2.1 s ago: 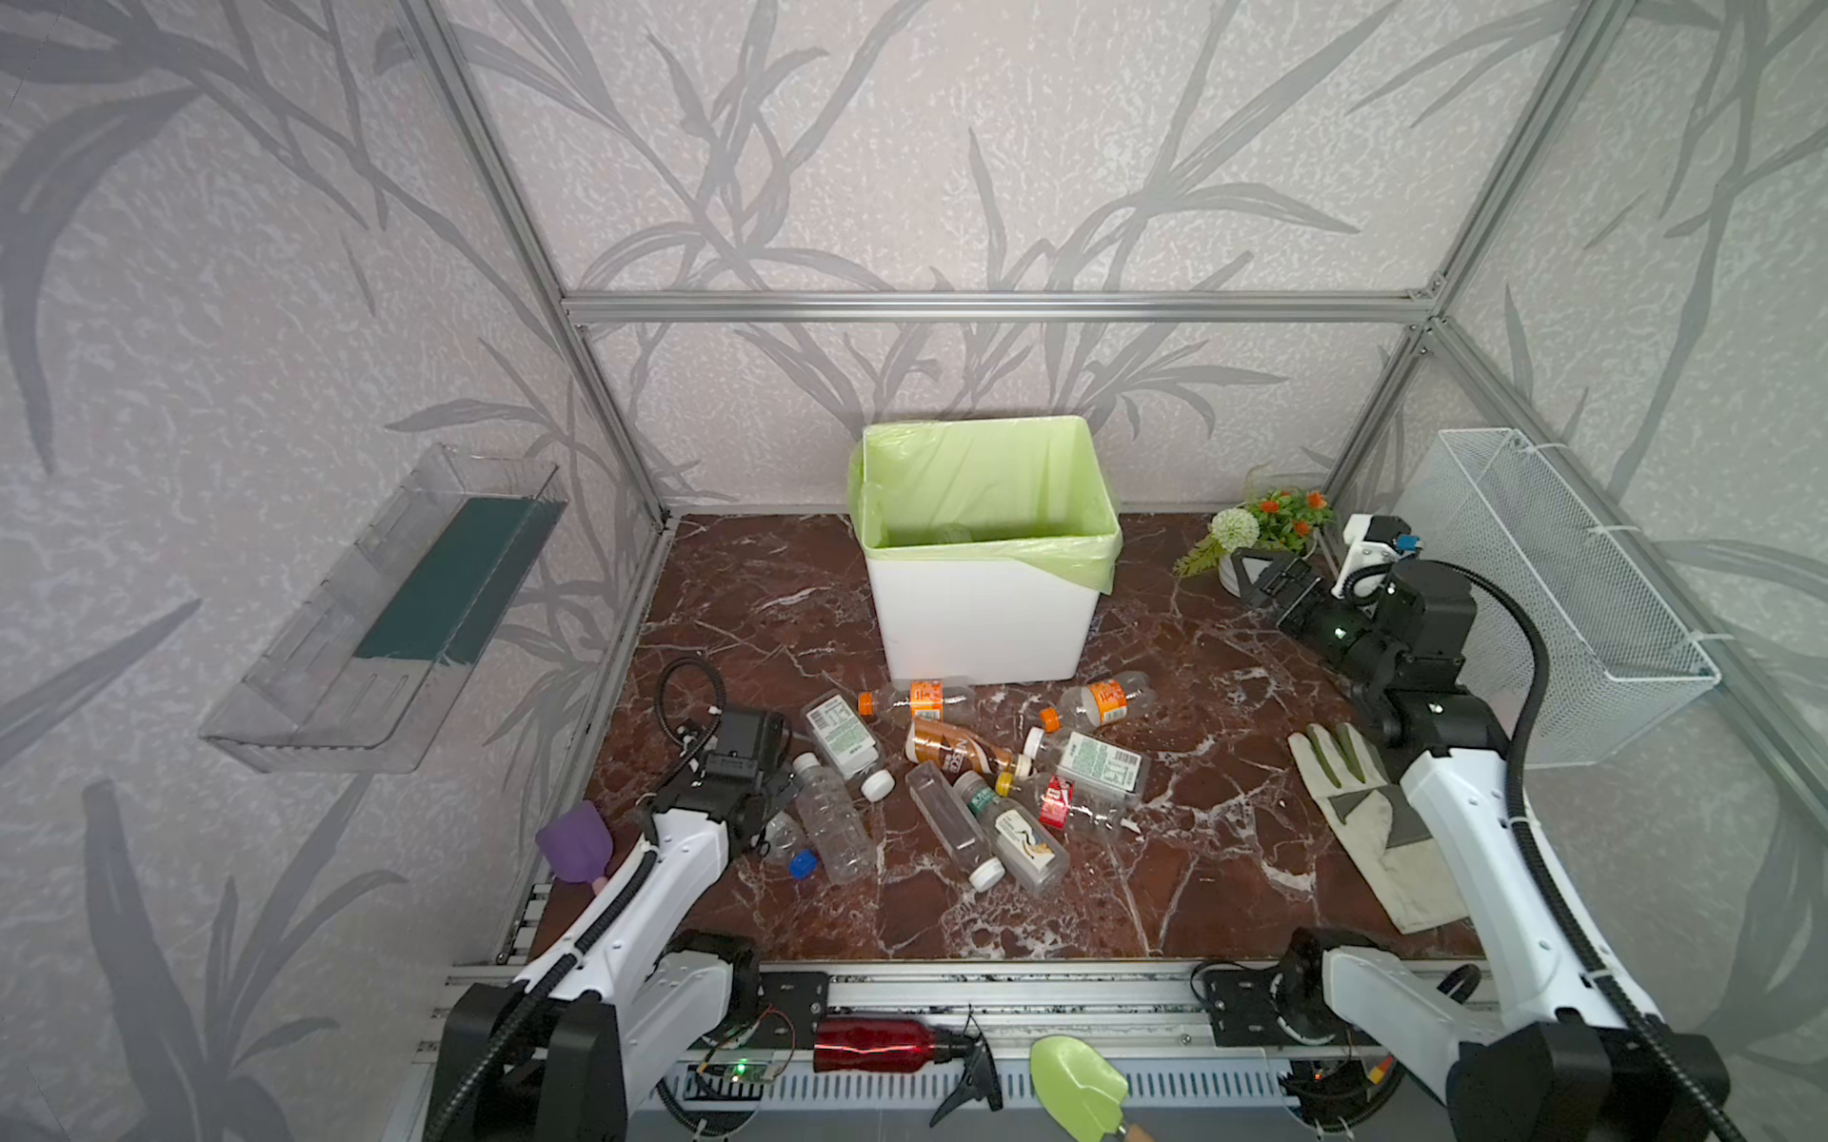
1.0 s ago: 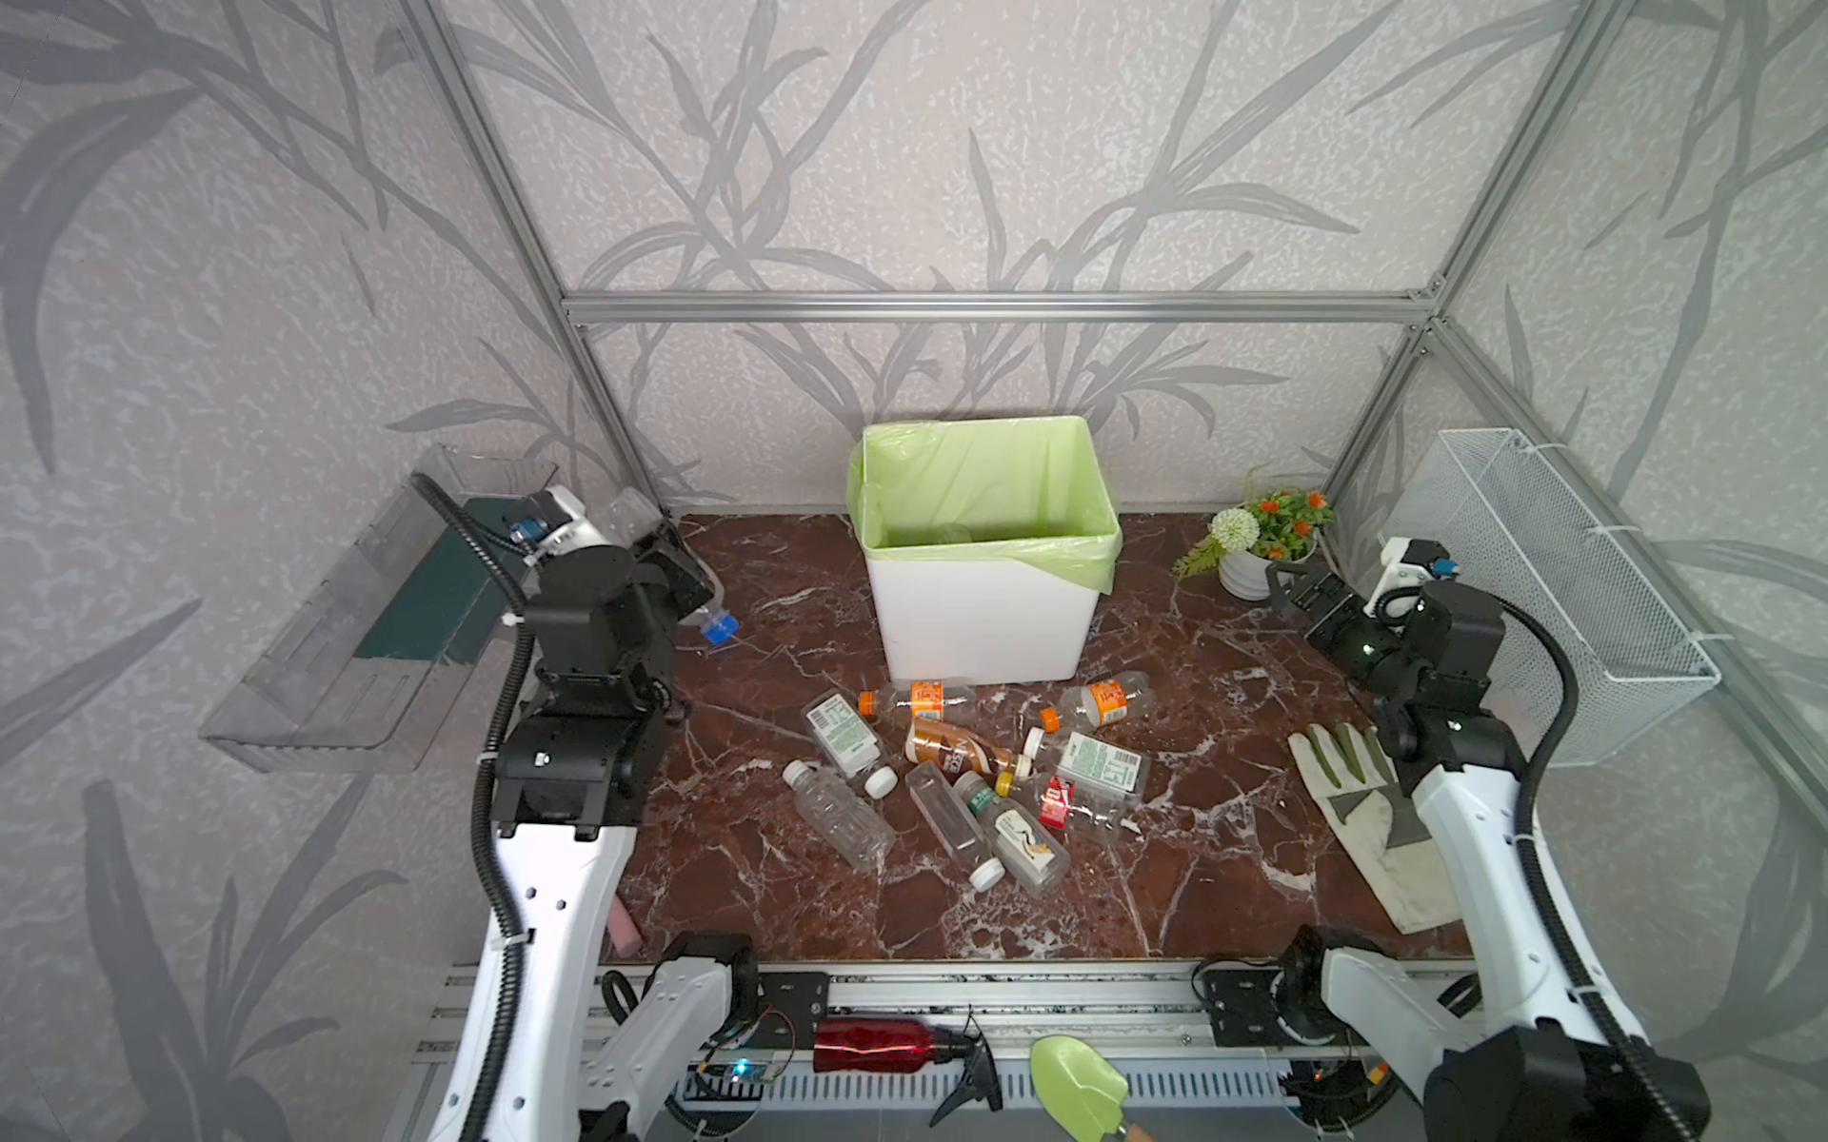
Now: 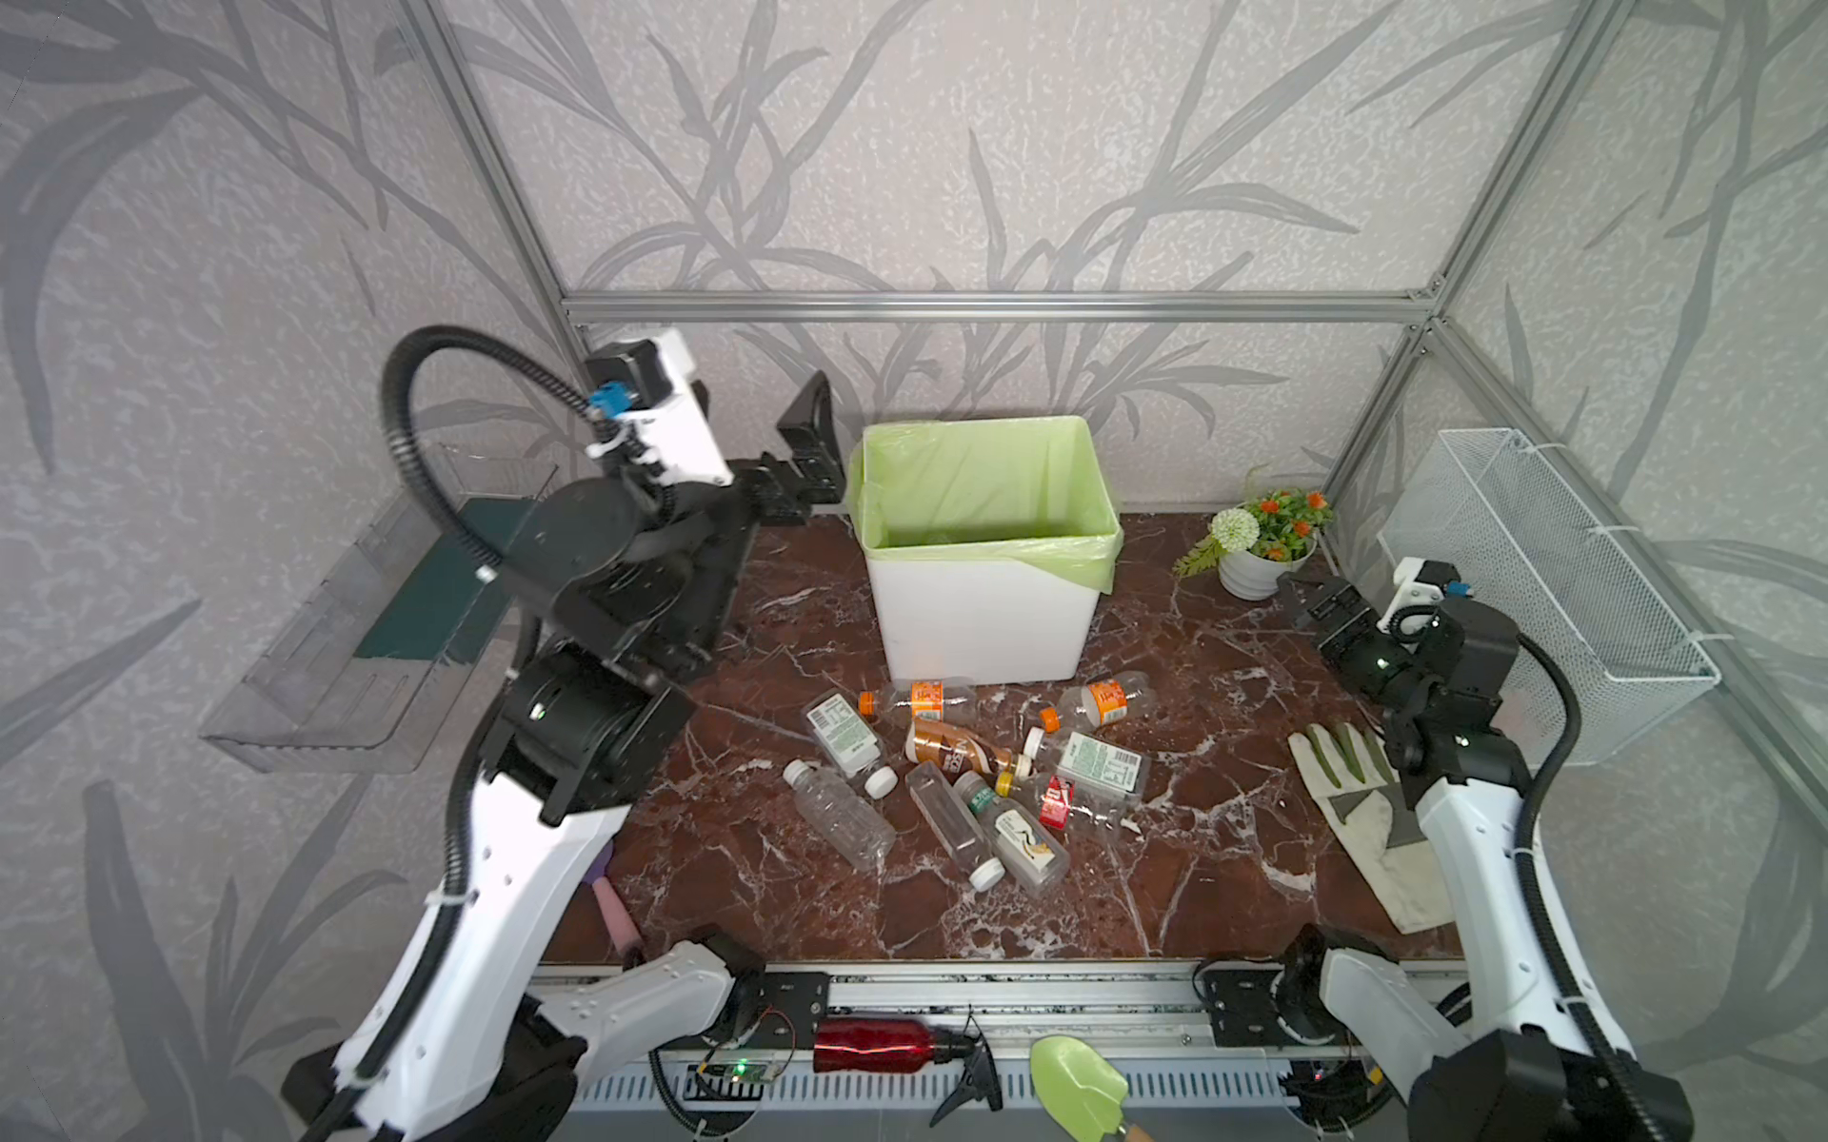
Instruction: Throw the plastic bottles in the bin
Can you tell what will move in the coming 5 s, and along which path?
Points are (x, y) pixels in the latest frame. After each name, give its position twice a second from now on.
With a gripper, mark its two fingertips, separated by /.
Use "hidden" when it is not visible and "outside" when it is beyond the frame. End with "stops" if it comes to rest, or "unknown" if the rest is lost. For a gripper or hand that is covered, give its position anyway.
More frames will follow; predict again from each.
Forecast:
bottle with orange label and cap: (1100, 702) (1100, 702) (1100, 702) (1100, 702) (1098, 699) (1101, 685) (1134, 645) (1342, 471) hidden hidden hidden
left gripper: (820, 374)/(834, 480) (808, 590)/(827, 644) (795, 616)/(815, 671) (787, 625)/(809, 679) (778, 629)/(801, 683) (770, 634)/(794, 688) (767, 640)/(791, 694) (776, 662)/(797, 710) (774, 677)/(797, 722) (788, 697)/(817, 739) (851, 794)/(820, 831)
right gripper: (1300, 585)/(1317, 625) (1191, 647)/(1222, 696) (1140, 669)/(1177, 722) (1117, 673)/(1151, 723) (1110, 671)/(1140, 718) (1111, 658)/(1138, 704) (1143, 617)/(1167, 664) (1312, 436)/(1321, 499) (1063, 448)/(1085, 494) (1345, 417)/(1337, 505) (1271, 560)/(1288, 608)

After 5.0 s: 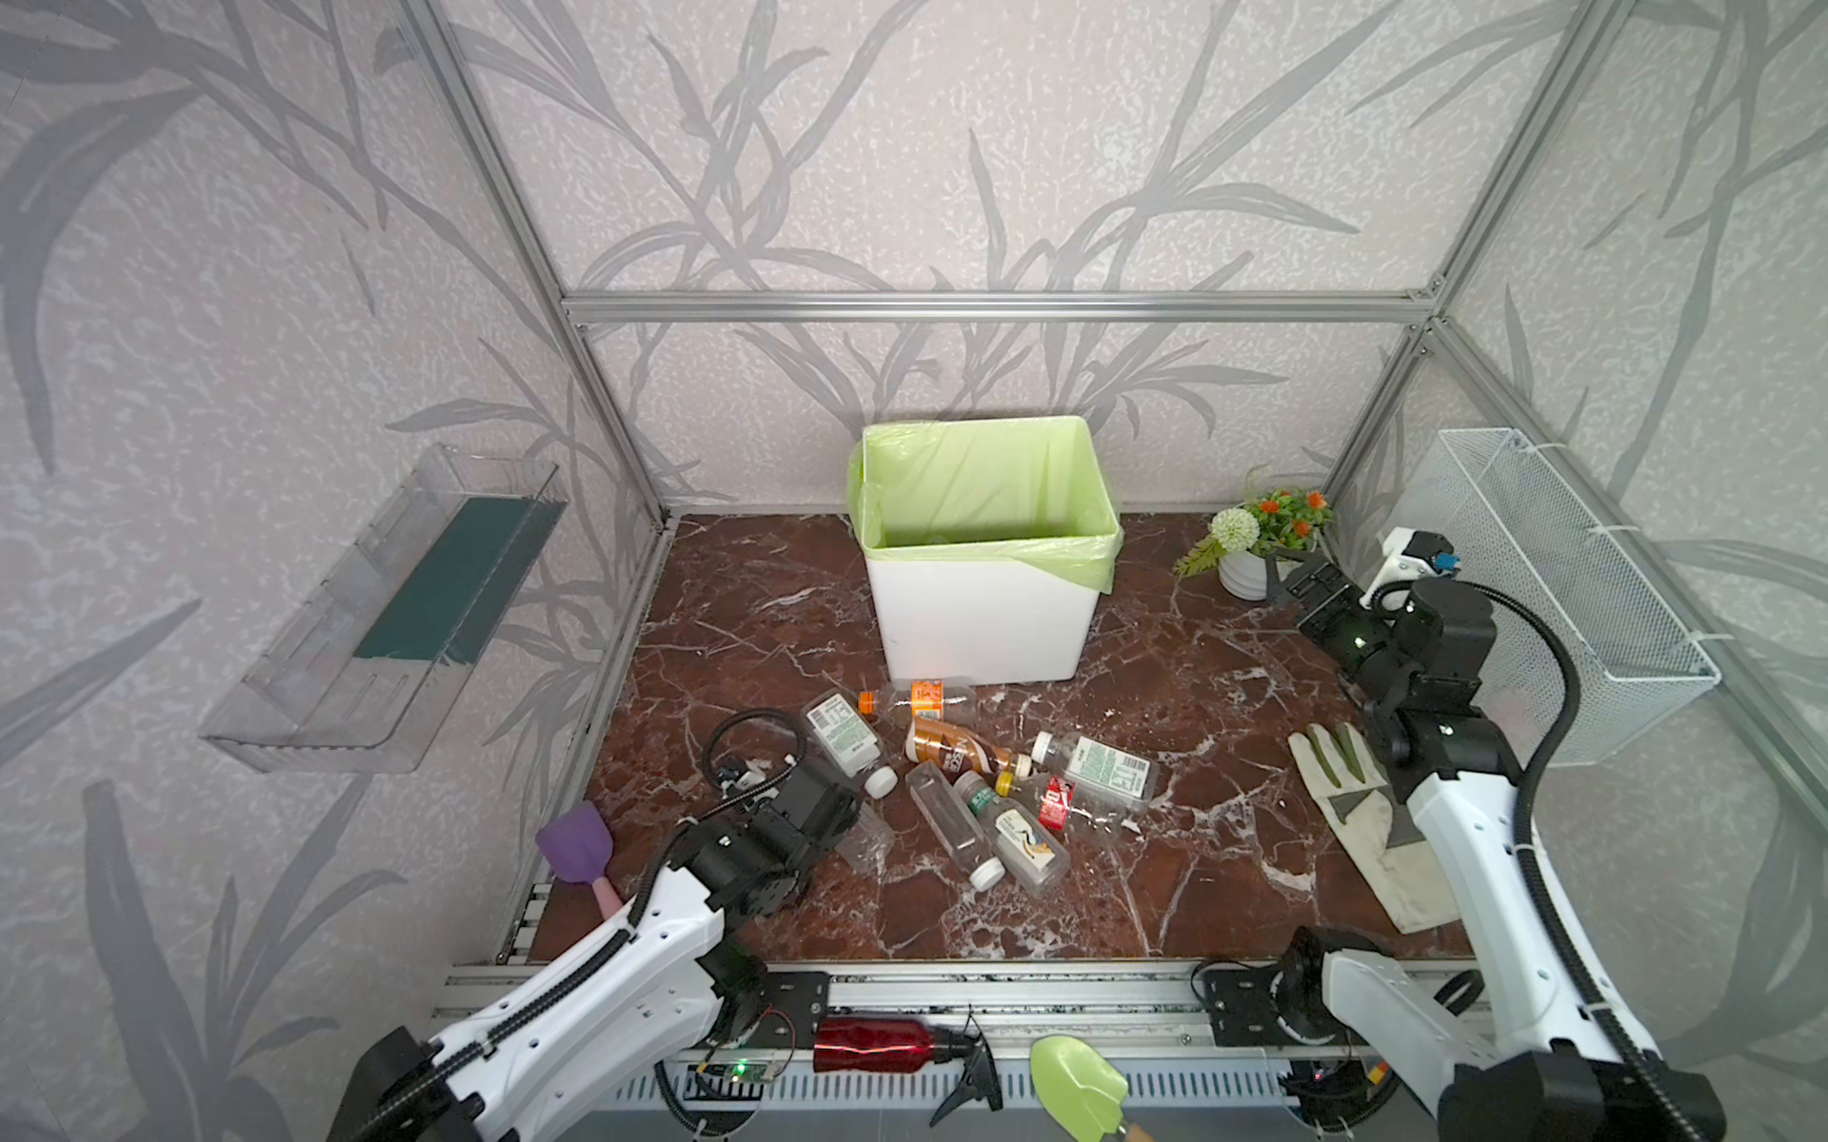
plain clear bottle with white cap: (840, 817) (831, 817) (799, 768) (708, 574) (930, 540) (1009, 518) stops
left gripper: (851, 794)/(820, 831) (857, 799)/(817, 837) (826, 758)/(803, 799) (740, 582)/(771, 645) (902, 501)/(909, 565) (887, 447)/(894, 518) (787, 568)/(800, 625) (792, 670)/(794, 713) (852, 716)/(820, 748) (866, 714)/(823, 748) (871, 717)/(822, 748)
right gripper: (1271, 560)/(1288, 608) (1269, 560)/(1285, 608) (1259, 565)/(1275, 612) (1248, 585)/(1268, 628) (1282, 596)/(1298, 636) (1286, 616)/(1300, 654) (1220, 646)/(1241, 687) (1167, 693)/(1190, 730) (1175, 691)/(1197, 728) (1191, 688)/(1206, 725) (1194, 691)/(1211, 728)

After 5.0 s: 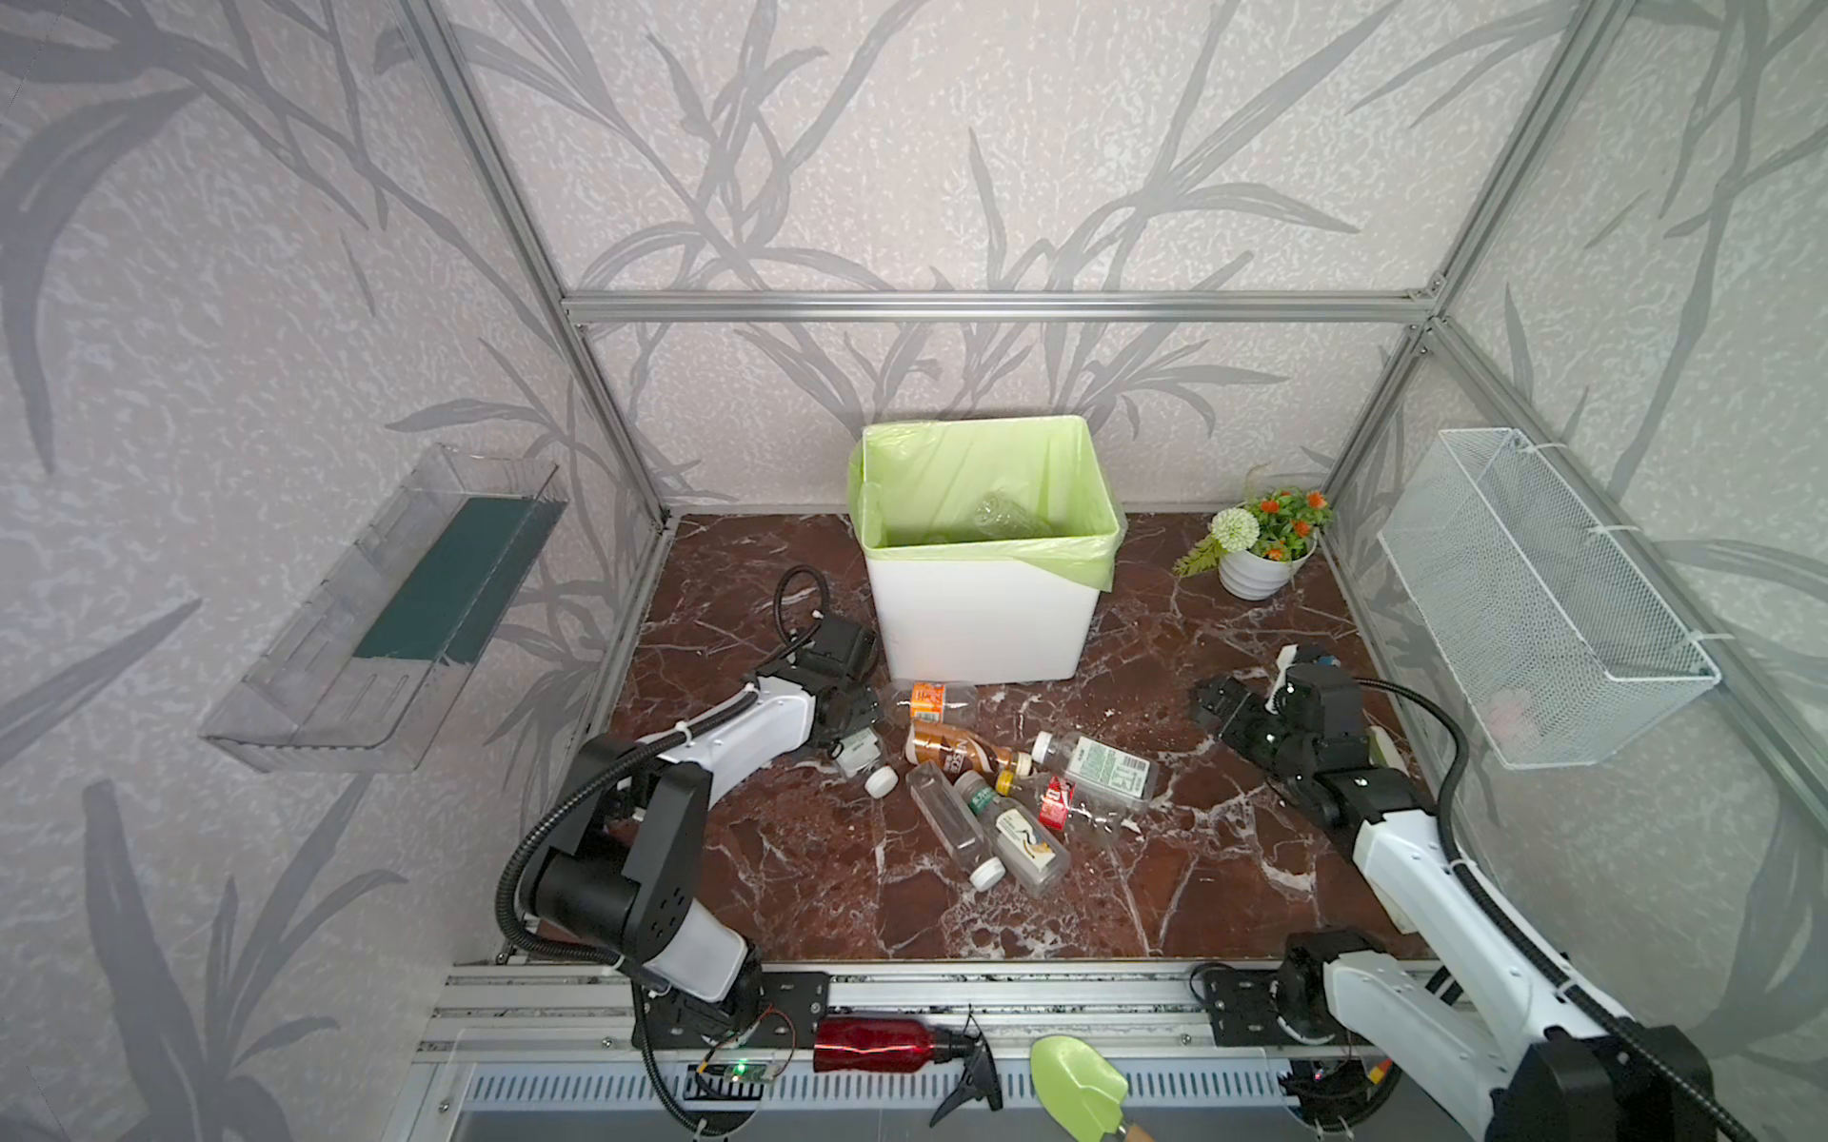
square bottle with pale green label: (851, 742) (845, 748) (840, 754) (860, 704) (919, 571) (977, 497) (970, 533) stops
left gripper: (871, 717)/(823, 748) (867, 725)/(819, 754) (863, 728)/(813, 754) (884, 676)/(841, 706) (943, 546)/(921, 593) (981, 437)/(977, 501) (881, 498)/(892, 562) (815, 597)/(835, 655) (836, 685)/(855, 735) (868, 705)/(885, 751) (866, 705)/(883, 749)
right gripper: (1194, 691)/(1211, 728) (1200, 689)/(1217, 728) (1202, 688)/(1220, 728) (1207, 685)/(1224, 725) (1219, 679)/(1234, 717) (1230, 672)/(1244, 709) (1220, 674)/(1236, 713) (1193, 685)/(1211, 723) (1149, 703)/(1168, 742) (1102, 734)/(1131, 774) (1092, 755)/(1125, 795)

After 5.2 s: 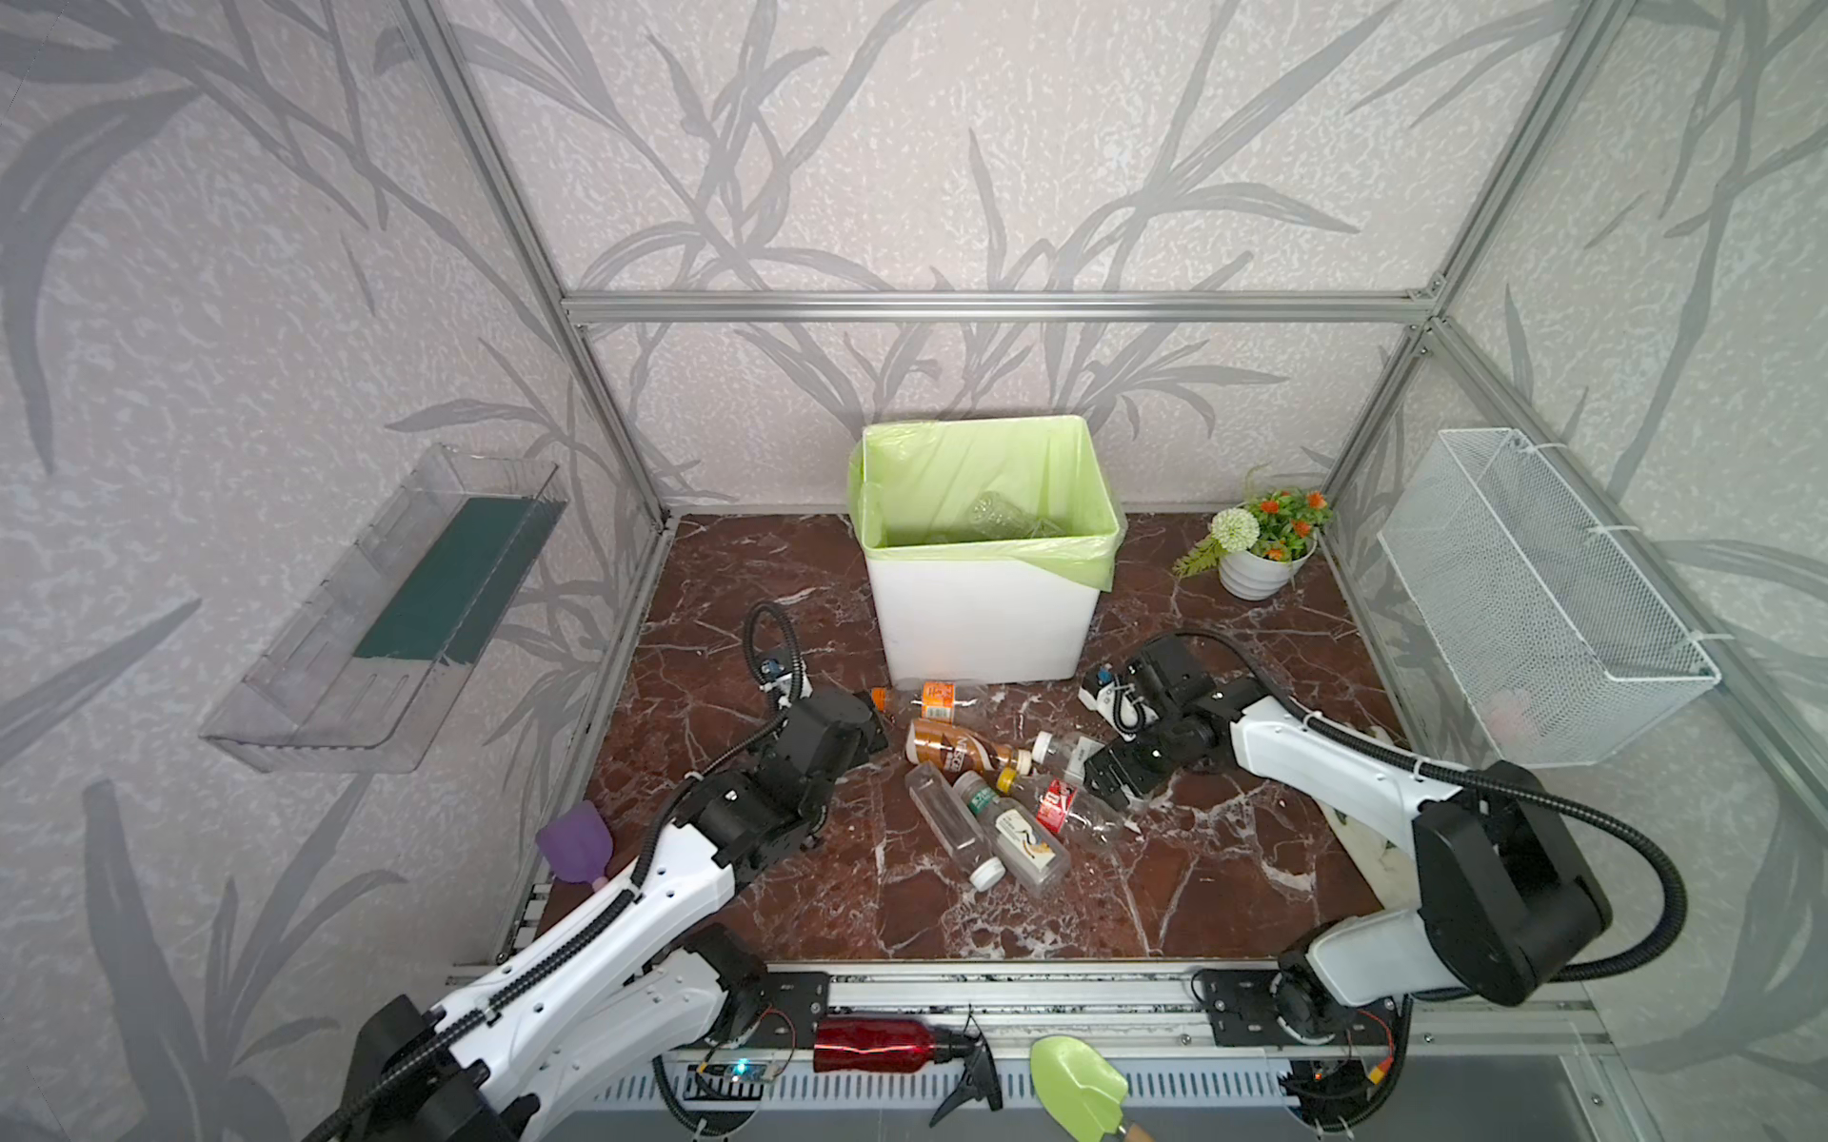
square bottle with pale green label: (1100, 768) (1125, 745) (1174, 737) (1170, 737) (1191, 690) (1206, 515) (1079, 412) (949, 534) stops
left gripper: (865, 705)/(883, 748) (863, 705)/(880, 748) (860, 705)/(877, 748) (853, 706)/(870, 752) (845, 708)/(862, 753) (829, 712)/(844, 755) (819, 720)/(833, 763) (837, 723)/(849, 767) (899, 724)/(904, 771) (951, 734)/(940, 782) (977, 765)/(937, 809)
right gripper: (1088, 762)/(1123, 802) (1102, 739)/(1151, 754) (1137, 731)/(1202, 734) (1138, 719)/(1201, 719) (1162, 680)/(1211, 694) (1174, 516)/(1203, 569) (1111, 351)/(1143, 428) (1139, 383)/(1166, 459) (1187, 530)/(1212, 588) (1222, 629)/(1244, 675) (1230, 631)/(1251, 676)

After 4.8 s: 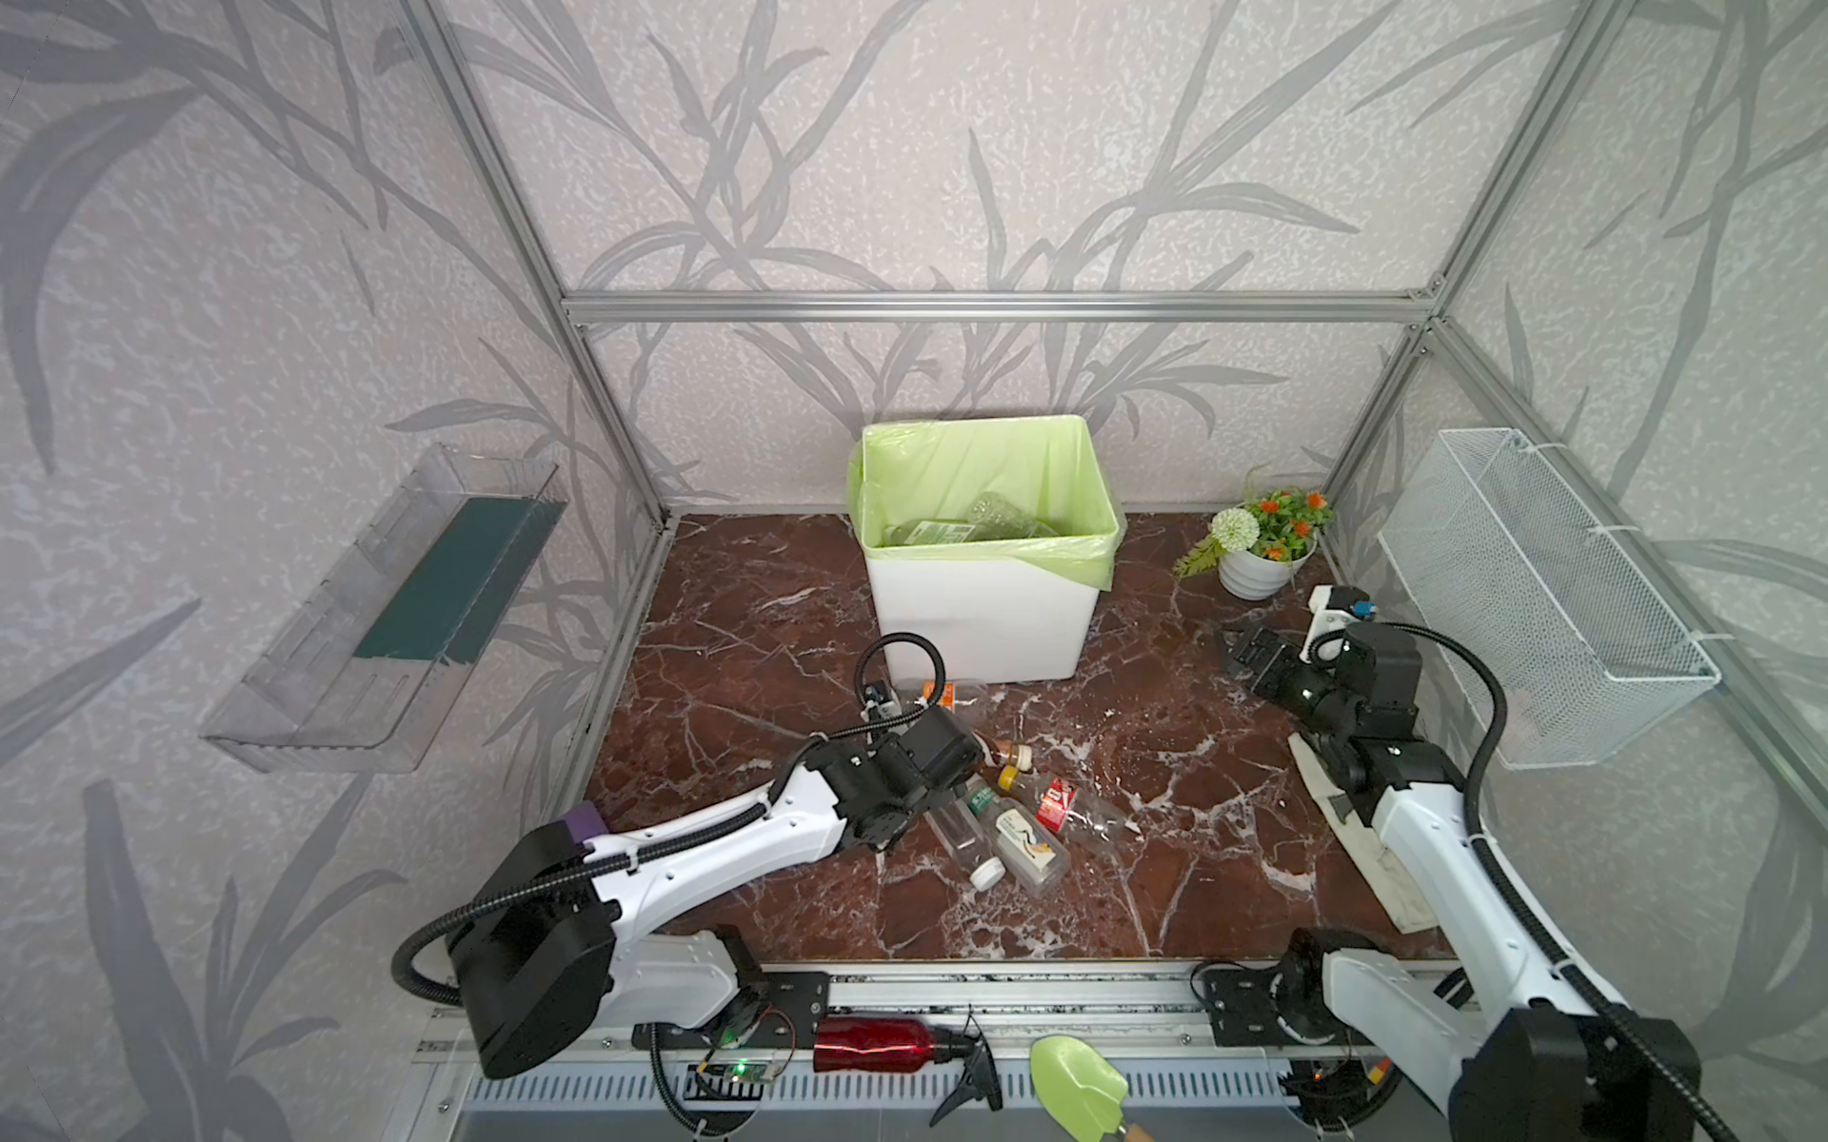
white-capped bottle with red and white label: (951, 825) (951, 825) (920, 767) (889, 709) (800, 498) (939, 498) (1011, 517) stops
left gripper: (974, 751)/(940, 799) (983, 794)/(931, 828) (935, 731)/(918, 772) (887, 668)/(905, 716) (803, 432)/(837, 549) (974, 409)/(975, 495) (955, 435)/(958, 515) (869, 488)/(885, 568) (843, 558)/(861, 624) (816, 628)/(836, 680) (809, 649)/(827, 695)
right gripper: (1225, 631)/(1248, 677) (1240, 631)/(1257, 674) (1244, 630)/(1260, 673) (1249, 629)/(1264, 671) (1256, 630)/(1270, 673) (1263, 623)/(1277, 664) (1258, 623)/(1274, 665) (1201, 673)/(1221, 713) (1113, 751)/(1139, 789) (1026, 830)/(1056, 864) (990, 843)/(1030, 872)

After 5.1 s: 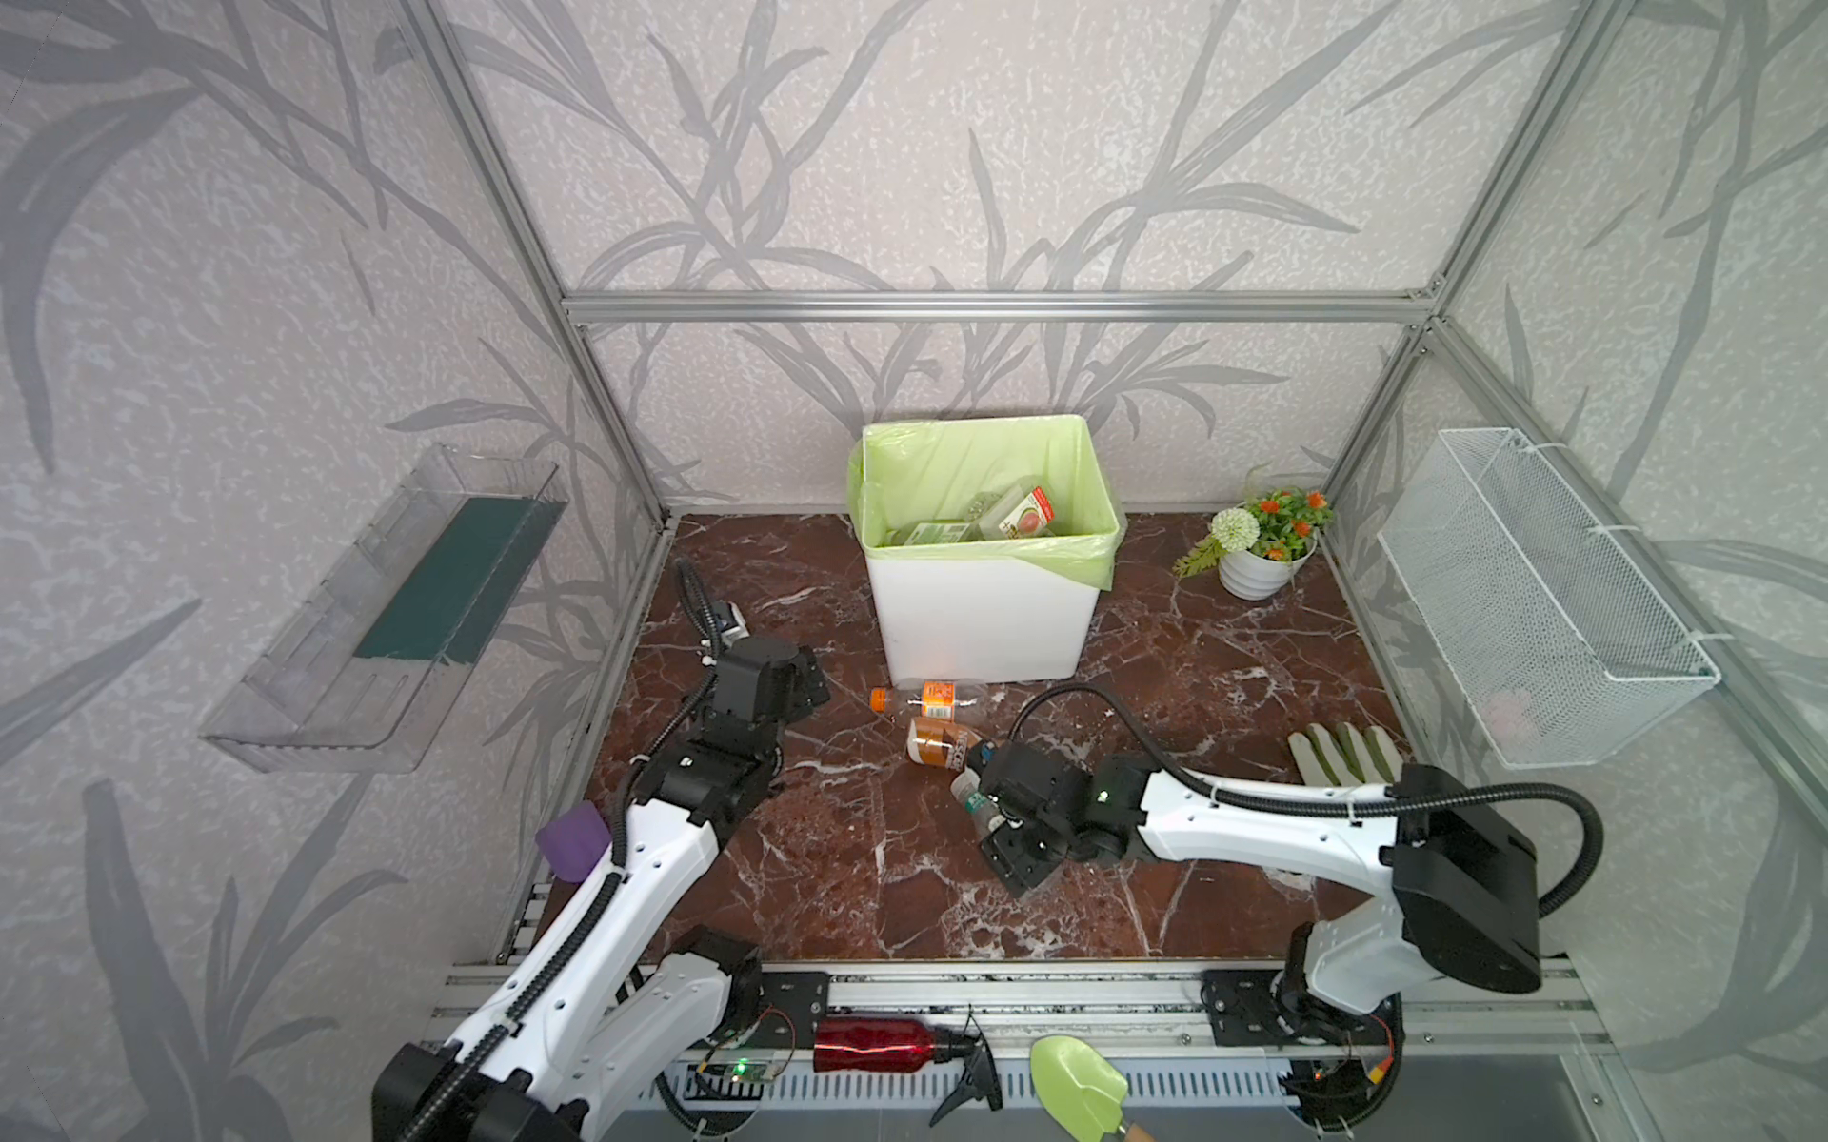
clear bottle with green neck band: (1011, 834) (1000, 839) (1067, 694) (1225, 448) (960, 503) (947, 508) stops
cola bottle with yellow cap: hidden hidden (1065, 805) (1065, 805) (1065, 805) (1065, 805) (1065, 805) (1065, 805) (1065, 805) (1065, 805) (1143, 648)
left gripper: (808, 651)/(826, 697) (797, 660)/(814, 705) (792, 661)/(811, 707) (793, 667)/(811, 715) (792, 677)/(812, 724) (799, 682)/(816, 730) (811, 689)/(830, 740) stops
right gripper: (985, 842)/(1028, 871) (974, 842)/(1025, 851) (1047, 719)/(1095, 729) (1189, 458)/(1233, 556) (990, 504)/(1022, 545) (1170, 485)/(1194, 560) (1129, 641)/(1149, 676) (1083, 729)/(1111, 736) (1037, 817)/(1074, 797) (1042, 825)/(1077, 799) (1125, 684)/(1170, 682)

